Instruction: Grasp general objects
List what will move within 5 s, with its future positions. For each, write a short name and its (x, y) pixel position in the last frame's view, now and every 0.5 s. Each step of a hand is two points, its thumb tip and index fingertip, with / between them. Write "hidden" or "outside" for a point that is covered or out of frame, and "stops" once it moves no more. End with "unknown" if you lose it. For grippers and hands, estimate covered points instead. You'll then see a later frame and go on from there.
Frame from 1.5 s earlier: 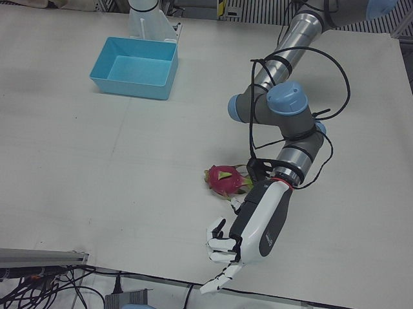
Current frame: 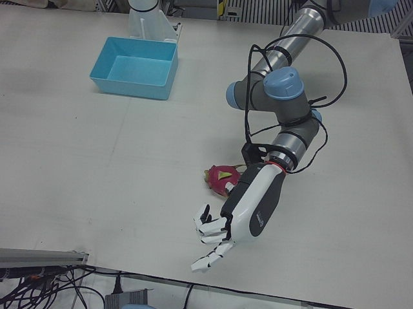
pink dragon fruit with green leaves: (233, 181) (233, 181) (233, 181) (233, 181) (233, 181) (233, 181) (233, 181) (234, 180) (236, 180) (221, 169) (194, 151)
white five-fingered robot hand: (228, 185)/(201, 270) (237, 171)/(213, 249) (236, 164)/(214, 224) (235, 164)/(214, 218) (234, 165)/(215, 214) (233, 165)/(216, 210) (232, 165)/(217, 209) (232, 165)/(218, 210) (231, 167)/(224, 201) (215, 158)/(207, 186) (189, 140)/(175, 165)

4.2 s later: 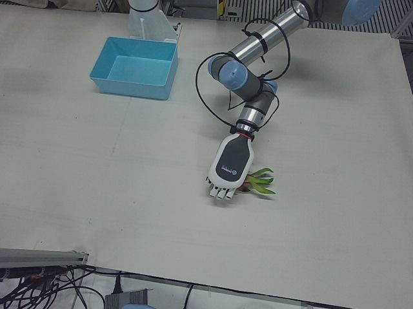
pink dragon fruit with green leaves: (237, 180) (210, 162) (182, 144) (151, 117) (116, 72) (119, 55) (123, 45) (127, 52) (130, 59) (133, 64) (133, 64)
white five-fingered robot hand: (231, 168)/(226, 198) (205, 150)/(194, 177) (178, 133)/(162, 157) (148, 106)/(126, 126) (116, 60)/(87, 72) (121, 50)/(91, 55) (126, 45)/(94, 44) (127, 53)/(93, 49) (129, 61)/(92, 53) (137, 76)/(97, 70) (156, 104)/(114, 108)

